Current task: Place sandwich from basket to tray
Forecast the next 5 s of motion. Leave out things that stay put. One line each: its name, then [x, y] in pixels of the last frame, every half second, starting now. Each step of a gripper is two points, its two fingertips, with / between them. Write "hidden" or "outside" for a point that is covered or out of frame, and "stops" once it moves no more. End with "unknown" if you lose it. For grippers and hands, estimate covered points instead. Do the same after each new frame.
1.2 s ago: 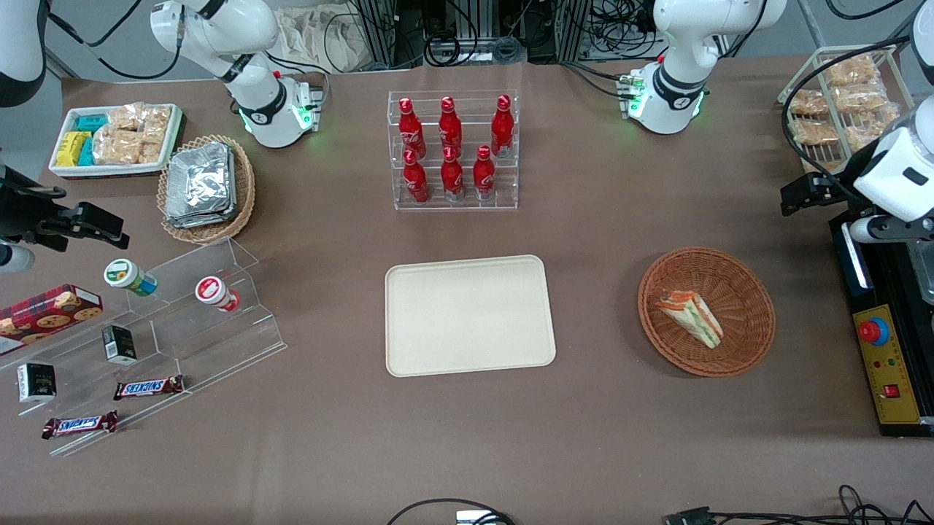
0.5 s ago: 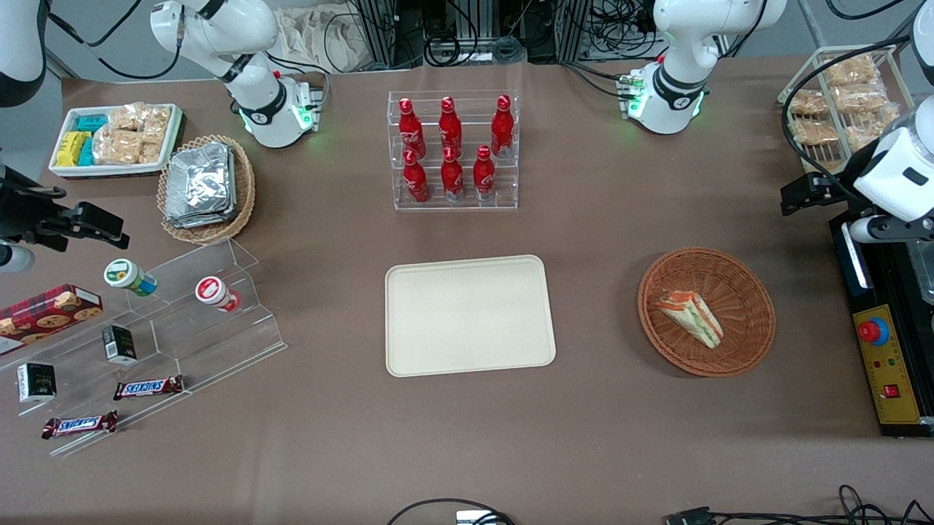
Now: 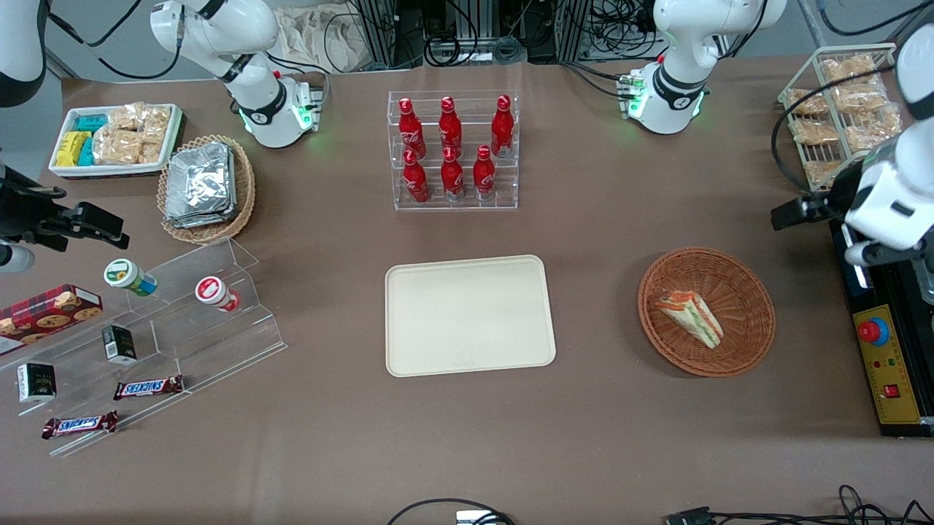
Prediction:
wrapped triangular sandwich: [692, 316] [692, 316] [692, 316] [692, 316] [692, 316] [692, 316] [695, 308] [686, 299] [611, 293] hidden hidden
gripper: [777, 225]/[833, 212] [741, 280]/[783, 253] [708, 318]/[741, 289] [693, 326]/[722, 298] [683, 330]/[710, 302] [678, 324]/[699, 303] [685, 317]/[695, 308] [675, 301]/[689, 295] [601, 292]/[617, 289] [541, 301]/[557, 300] [518, 308]/[532, 307]

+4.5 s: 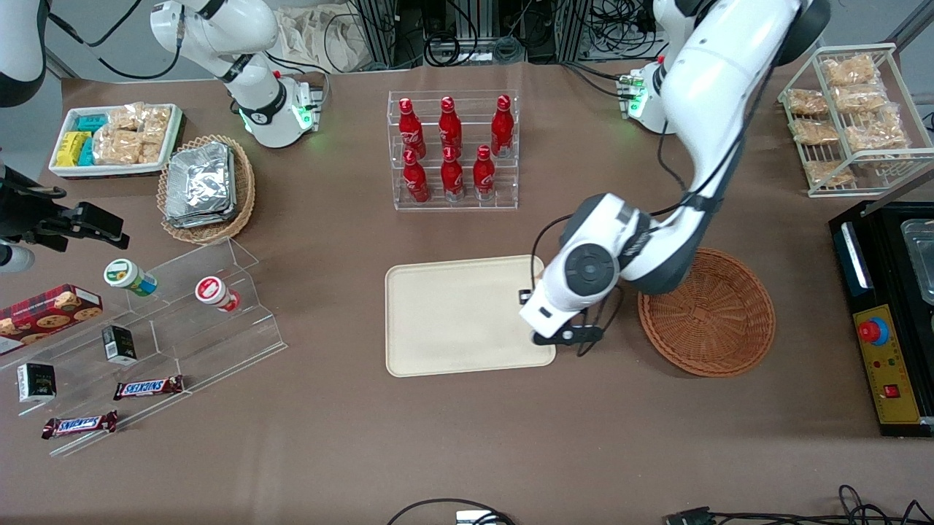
gripper: [540, 302]/[555, 301] [518, 309]/[532, 307] [520, 311]/[535, 310] [513, 311]/[543, 310] [526, 323]/[568, 319] [632, 305]/[683, 294] [765, 255]/[827, 246] [777, 224]/[840, 216] [799, 219]/[862, 213] [770, 205]/[831, 201] [763, 209]/[823, 213]

